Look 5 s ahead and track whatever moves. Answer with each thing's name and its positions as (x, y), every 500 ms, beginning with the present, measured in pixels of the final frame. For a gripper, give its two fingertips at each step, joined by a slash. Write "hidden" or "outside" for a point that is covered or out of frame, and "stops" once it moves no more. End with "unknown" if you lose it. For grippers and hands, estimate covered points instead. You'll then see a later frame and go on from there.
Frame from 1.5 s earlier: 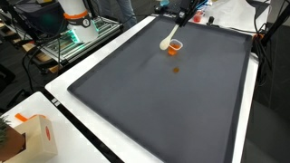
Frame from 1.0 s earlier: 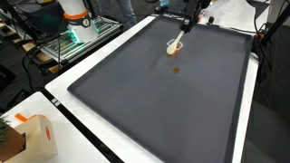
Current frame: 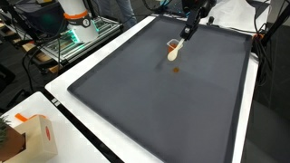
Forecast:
cream plastic spoon: (176, 50) (177, 53) (179, 57) (181, 56) (184, 52) (186, 47) (187, 41) (187, 34) (186, 33) stops
gripper: (185, 38)/(185, 40) (189, 42)/(189, 43) (188, 46)/(188, 46) (189, 46)/(189, 46) (192, 43)/(192, 43) (195, 34)/(196, 33) (193, 29)/(194, 27) (192, 27)/(193, 25) (187, 29)/(187, 27) (183, 31)/(184, 28) (186, 32)/(186, 29)

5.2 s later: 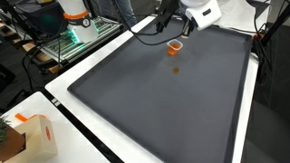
cream plastic spoon: (185, 34) (186, 35) (185, 37) hidden hidden hidden hidden (185, 30) (184, 26) (185, 19) (188, 16)
gripper: (187, 32)/(188, 29) (188, 33)/(188, 30) (186, 36)/(187, 33) (185, 37)/(186, 34) (183, 40)/(184, 37) (182, 44)/(183, 41) (184, 42)/(185, 39) (186, 30)/(187, 28) (185, 17)/(187, 15) (188, 6)/(190, 4) outside

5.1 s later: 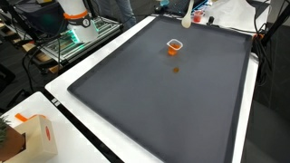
cream plastic spoon: (188, 15) (189, 16) (191, 15) (189, 17) (180, 24) (175, 32) (175, 35) (175, 39) (175, 41) stops
gripper: outside outside outside (193, 3)/(194, 1) (182, 14)/(184, 12) (178, 24)/(179, 22) (177, 30)/(178, 28) (176, 33)/(178, 32) (178, 34)/(179, 33) (177, 36)/(178, 34) (177, 39)/(179, 37)

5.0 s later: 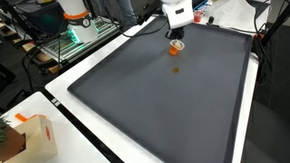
cream plastic spoon: (177, 42) (177, 44) (175, 44) (175, 43) (175, 43) (176, 44) (176, 44) (176, 42) (176, 38) (181, 30) (188, 22)
scoop of orange jelly: (177, 48) (178, 47) (178, 46) (178, 45) (179, 44) (179, 45) (179, 44) (179, 41) (179, 37) (184, 29) (192, 21)
gripper: (177, 39)/(179, 37) (175, 43)/(177, 40) (173, 42)/(175, 40) (171, 42)/(172, 40) (171, 42)/(172, 40) (171, 44)/(173, 41) (172, 44)/(174, 42) (172, 44)/(174, 42) (171, 41)/(172, 38) (174, 33)/(175, 31) (179, 27)/(180, 24)

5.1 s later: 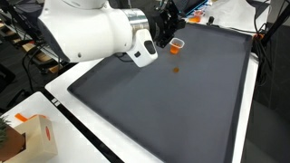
cream plastic spoon: (190, 20) (193, 20) (199, 33) (194, 45) (190, 53) (187, 57) (186, 60) (187, 60) (187, 53) (185, 42) (183, 30)
scoop of orange jelly: (195, 19) (198, 19) (204, 33) (199, 46) (193, 55) (190, 60) (190, 64) (189, 66) stops
gripper: (180, 26)/(181, 22) (181, 24)/(182, 20) (187, 34)/(189, 31) (185, 46)/(188, 43) (182, 51)/(184, 48) (181, 54)/(183, 52) (182, 56)/(184, 54) (186, 54)/(188, 52) (187, 47)/(189, 45) (185, 28)/(186, 27) (184, 13)/(185, 11)

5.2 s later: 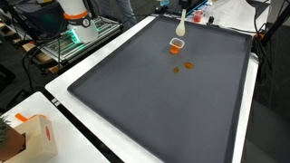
cream plastic spoon: (182, 25) (183, 24) (186, 26) (191, 29) (191, 30) (185, 29) (184, 32) (185, 34) hidden hidden hidden
gripper: (185, 9)/(186, 8) (185, 7)/(187, 6) (190, 9)/(191, 8) (195, 17)/(195, 14) (191, 22)/(192, 19) (185, 24)/(186, 21) (184, 28)/(185, 25) (184, 32)/(185, 30) (184, 35)/(185, 32) stops

